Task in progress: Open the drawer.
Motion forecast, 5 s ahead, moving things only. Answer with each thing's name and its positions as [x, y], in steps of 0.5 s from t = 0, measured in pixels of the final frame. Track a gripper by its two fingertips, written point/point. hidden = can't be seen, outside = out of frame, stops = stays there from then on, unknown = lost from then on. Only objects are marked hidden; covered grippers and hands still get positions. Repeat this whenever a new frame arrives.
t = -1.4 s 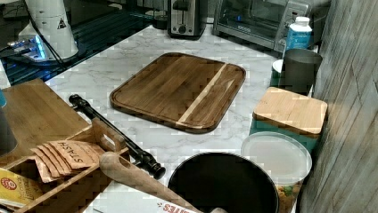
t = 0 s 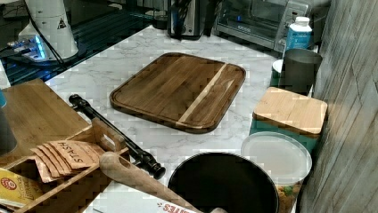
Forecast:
wooden drawer with black handle: [83, 147] [83, 147] [83, 147] [83, 147] [83, 147] [83, 147] [83, 147] [83, 147] [83, 147] [83, 147] [93, 142]
black robot gripper: [178, 40]/[207, 36] [132, 72]/[173, 66] [108, 95]/[153, 87] [114, 103]/[158, 95] [120, 111]/[162, 104] [110, 125]/[152, 121] [106, 128]/[149, 127] [106, 131]/[148, 134] [107, 134]/[149, 140] [108, 135]/[153, 144] [120, 131]/[165, 138]

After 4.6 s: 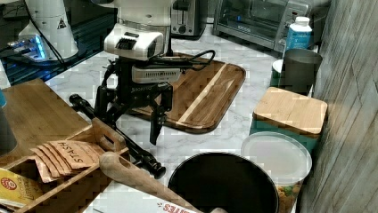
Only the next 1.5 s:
wooden drawer with black handle: [83, 147] [96, 141] [109, 135] [133, 122]
black robot gripper: [108, 135]/[154, 145] [123, 130]/[167, 137] [139, 125]/[181, 128] [170, 109]/[206, 112]

